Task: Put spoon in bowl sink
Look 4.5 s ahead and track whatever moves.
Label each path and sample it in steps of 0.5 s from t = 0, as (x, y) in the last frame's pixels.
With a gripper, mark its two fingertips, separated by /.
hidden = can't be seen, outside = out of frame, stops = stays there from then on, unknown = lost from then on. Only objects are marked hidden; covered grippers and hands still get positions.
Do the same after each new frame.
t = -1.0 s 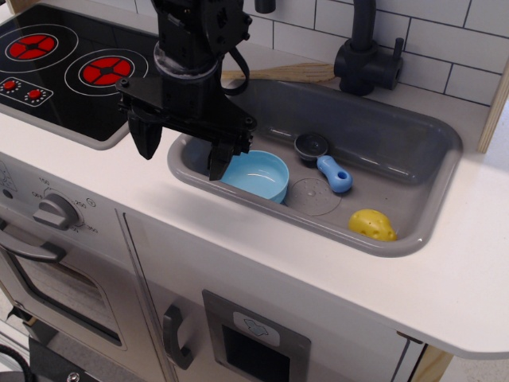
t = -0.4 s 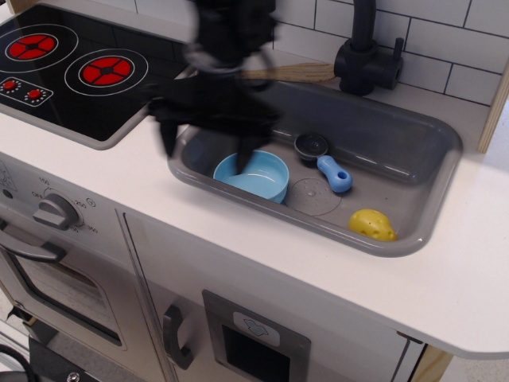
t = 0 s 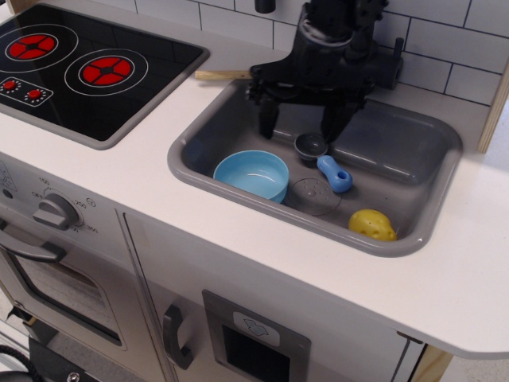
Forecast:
gray spoon with blue handle: (324, 162) (324, 162) (324, 162) (324, 162) (319, 160) (308, 153) (296, 147) (273, 152) (242, 166) (254, 185)
black robot gripper: (266, 138)/(328, 142) (291, 155)/(345, 154) (307, 169)/(355, 166) (313, 177)/(354, 171) (312, 179)/(348, 172) (301, 173)/(333, 165) (291, 166)/(318, 158) (268, 171)/(294, 162) (238, 183)/(263, 174) (237, 182)/(272, 174)

